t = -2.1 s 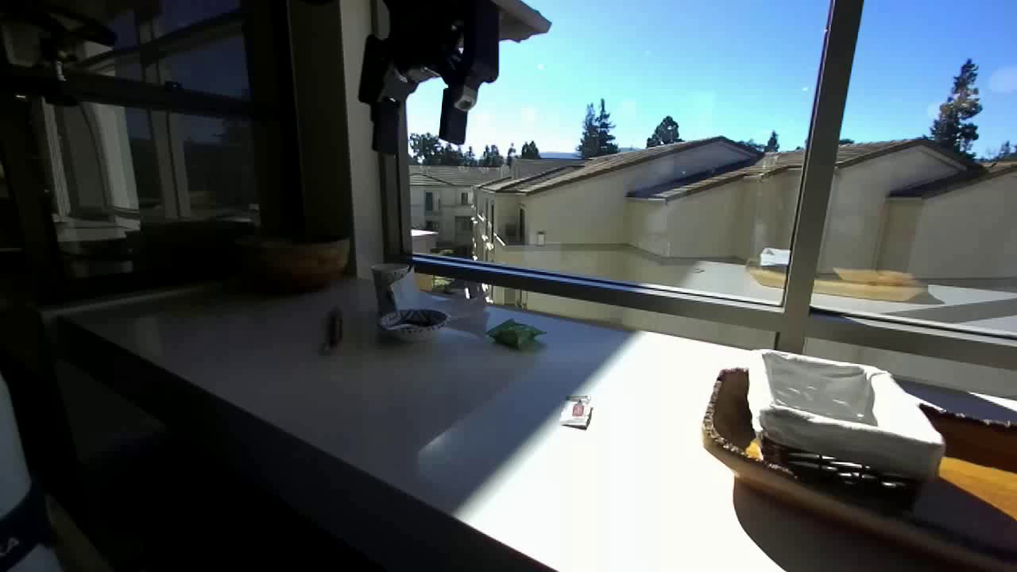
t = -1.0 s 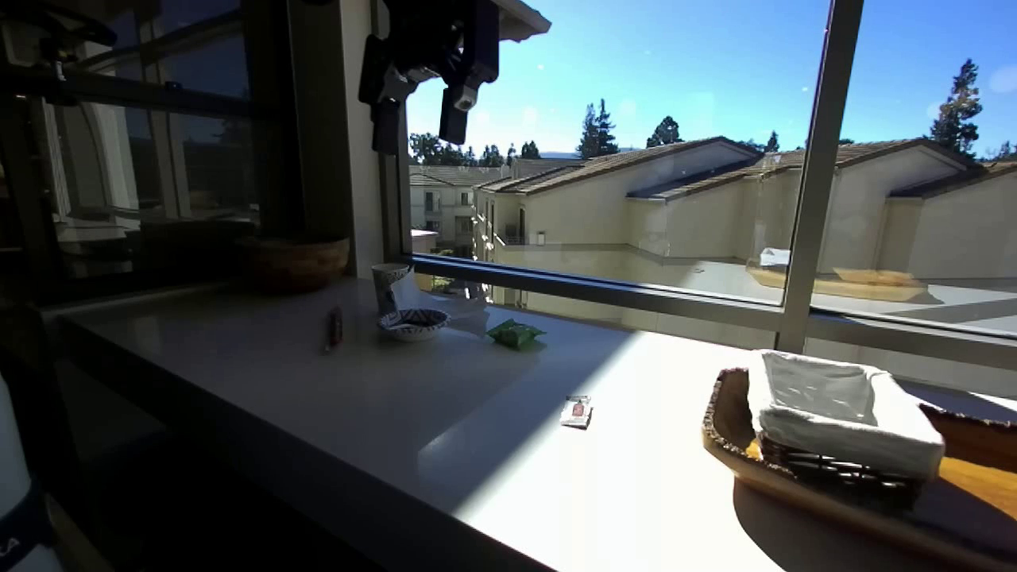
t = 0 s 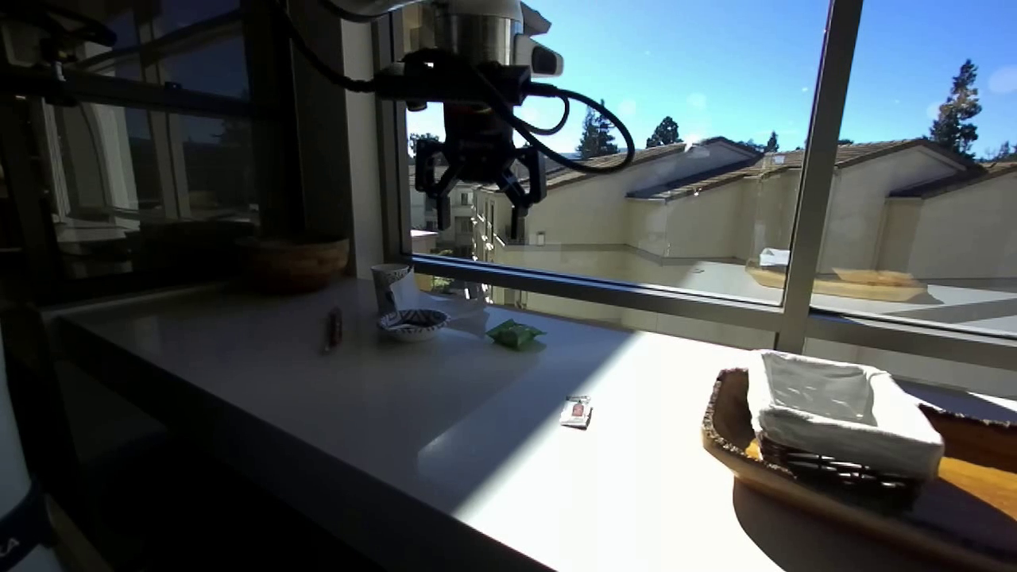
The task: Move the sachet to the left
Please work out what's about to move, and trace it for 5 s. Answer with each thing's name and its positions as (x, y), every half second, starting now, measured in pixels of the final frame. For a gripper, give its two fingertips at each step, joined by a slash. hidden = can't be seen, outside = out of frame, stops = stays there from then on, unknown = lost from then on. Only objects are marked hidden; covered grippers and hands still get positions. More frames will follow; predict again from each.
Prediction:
small white and red sachet: (577, 411) (577, 411) (577, 411) (577, 411) (577, 411) (577, 411) (577, 411) (576, 411) (572, 411) (559, 411) (549, 395)
gripper: (515, 239)/(448, 231) (543, 301)/(479, 291) (578, 334)/(515, 329) (581, 340)/(519, 335) (600, 360)/(541, 361) (606, 383)/(551, 382) (606, 400)/(575, 399) (598, 402)/(574, 400) (582, 404)/(557, 398) (575, 403)/(559, 400) (563, 401)/(563, 401)

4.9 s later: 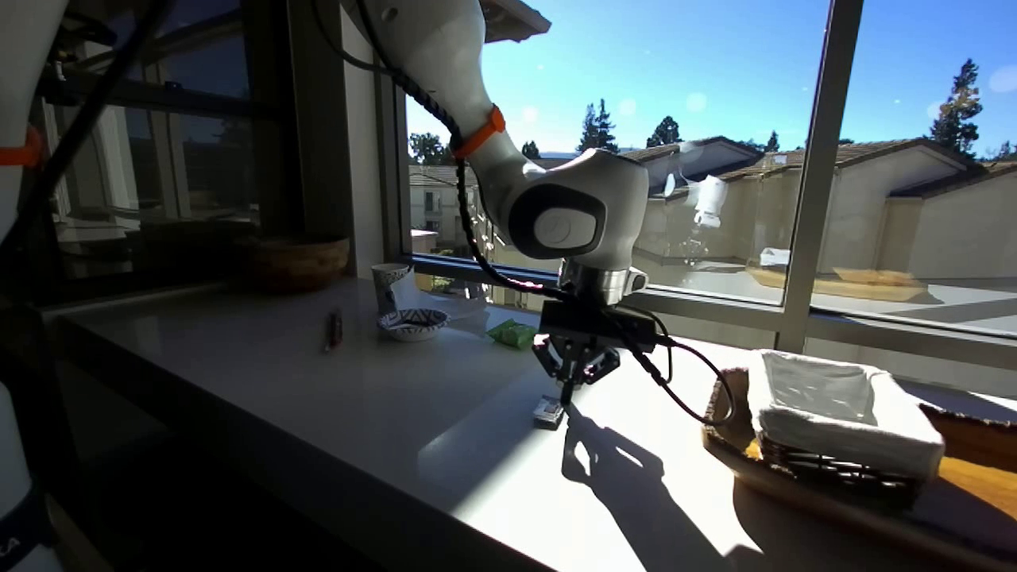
small white and red sachet: (550, 411) (546, 349) (542, 286) (511, 255) (476, 227) (441, 200) (378, 186) (350, 191) (351, 192) (324, 209) (309, 232)
gripper: (565, 401)/(564, 401) (571, 367)/(570, 367) (557, 275)/(557, 275) (508, 225)/(508, 225) (510, 223)/(509, 223) (447, 182)/(447, 182) (383, 167)/(382, 167) (350, 174)/(350, 174) (352, 174)/(352, 174) (322, 191)/(322, 191) (301, 214)/(301, 214)

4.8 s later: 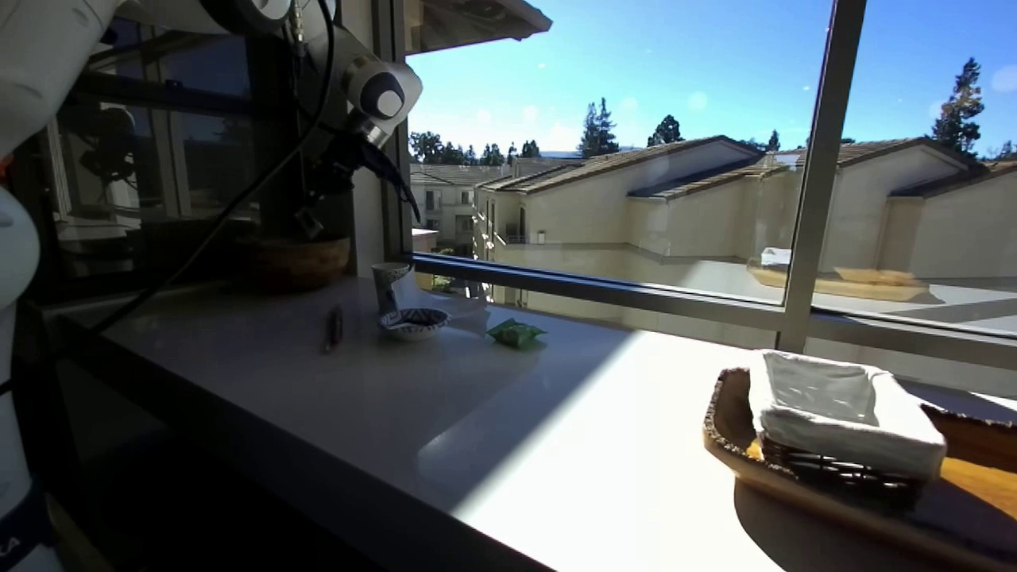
small white and red sachet: (308, 224) (309, 243) (310, 262) (313, 280) (326, 290) (334, 290) (340, 290) (343, 293) (337, 302) (327, 310) (315, 315)
gripper: (309, 206)/(308, 206) (295, 230)/(295, 230) (303, 254)/(303, 254) (309, 270)/(308, 270) (321, 281)/(320, 281) (327, 281)/(327, 281) (332, 279)/(332, 279) (334, 283)/(333, 283) (329, 292)/(329, 292) (314, 302)/(313, 302) (328, 290)/(316, 288)

